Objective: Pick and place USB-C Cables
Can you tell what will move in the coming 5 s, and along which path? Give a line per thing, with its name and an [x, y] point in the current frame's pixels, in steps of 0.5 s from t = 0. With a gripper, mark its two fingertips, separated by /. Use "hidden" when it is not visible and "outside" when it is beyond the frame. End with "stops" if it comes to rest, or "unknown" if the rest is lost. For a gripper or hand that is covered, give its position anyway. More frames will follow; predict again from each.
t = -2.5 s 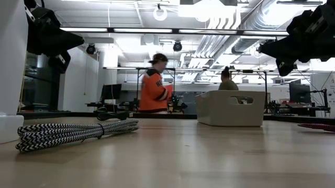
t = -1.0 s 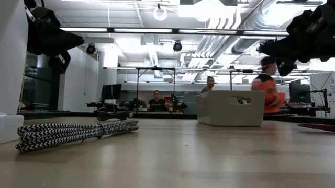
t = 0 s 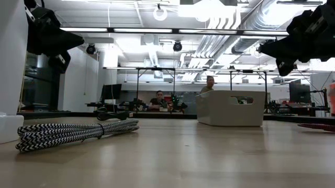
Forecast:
robot's right gripper: [260, 51]/[260, 51] [260, 51]/[260, 51] [260, 51]/[260, 51] [257, 44]/[257, 44] [266, 5]/[266, 5] outside [235, 0]/[236, 4] [234, 0]/[236, 11] [263, 27]/[263, 44] [316, 73]/[324, 87] [331, 109]/[334, 113]

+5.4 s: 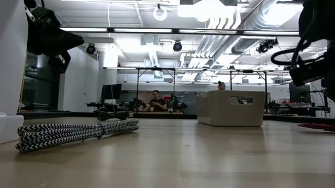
red braided cable bundle: [323, 127] [323, 127] [323, 127] [323, 127] [323, 127] [324, 126] [325, 125] [325, 125] [303, 52] [294, 11] [242, 15]
robot's right gripper: outside outside outside outside outside outside outside outside [285, 44]/[285, 44] outside [209, 5]/[209, 5]

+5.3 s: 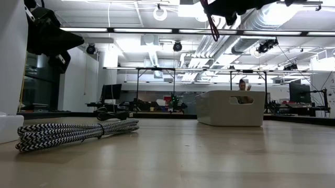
red braided cable bundle: [210, 17] [210, 20] [211, 32] [211, 46] hidden hidden hidden hidden hidden hidden hidden
white plastic basket: [231, 108] [231, 108] [231, 108] [231, 108] [231, 108] [234, 108] [234, 108] [234, 108] [235, 108] [237, 108] [238, 108]
robot's right gripper: [205, 11]/[205, 11] [206, 16]/[206, 16] [207, 25]/[207, 25] [215, 74]/[215, 74] [220, 108]/[220, 108] [224, 123]/[224, 123] [224, 123]/[225, 123] [224, 124]/[226, 123] [222, 124]/[228, 122] [225, 121]/[230, 120] [222, 73]/[226, 75]

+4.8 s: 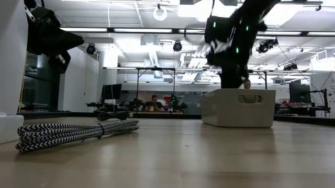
robot's left gripper: [84, 33]/[84, 33] [84, 33]/[84, 33] [84, 33]/[84, 33] [84, 33]/[84, 32] [86, 33]/[86, 33] [87, 30]/[86, 30] [90, 40]/[87, 30] [92, 44]/[89, 29] [101, 49]/[108, 44] [116, 84]/[123, 84] [106, 112]/[113, 114]
robot's right gripper: [222, 97]/[227, 98] [231, 38]/[233, 44] [224, 8]/[224, 17] [222, 10]/[221, 19] [222, 6]/[221, 16] stops

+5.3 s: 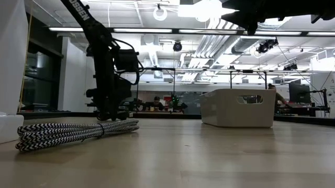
black cable bundle: [113, 116] [113, 116] [114, 116] [114, 116] [128, 93] [153, 47] [168, 11] [157, 13] [158, 13] [159, 15] [160, 17]
robot's left gripper: [107, 115]/[114, 117] [107, 115]/[114, 117] [108, 116]/[113, 117] [110, 116]/[110, 116] [130, 90]/[130, 90] [174, 33]/[174, 33] [171, 6]/[171, 6] [163, 9]/[163, 9] [163, 7]/[163, 7] [163, 10]/[163, 10] [167, 14]/[167, 14]
robot's right gripper: [222, 7]/[221, 17] [222, 7]/[221, 17] [222, 7]/[221, 18] [220, 11]/[219, 21] [220, 11]/[219, 21] [220, 10]/[219, 20] [220, 12]/[219, 22] [217, 7]/[214, 19] [182, 7]/[181, 19] [160, 6]/[160, 18] [152, 2]/[152, 14]

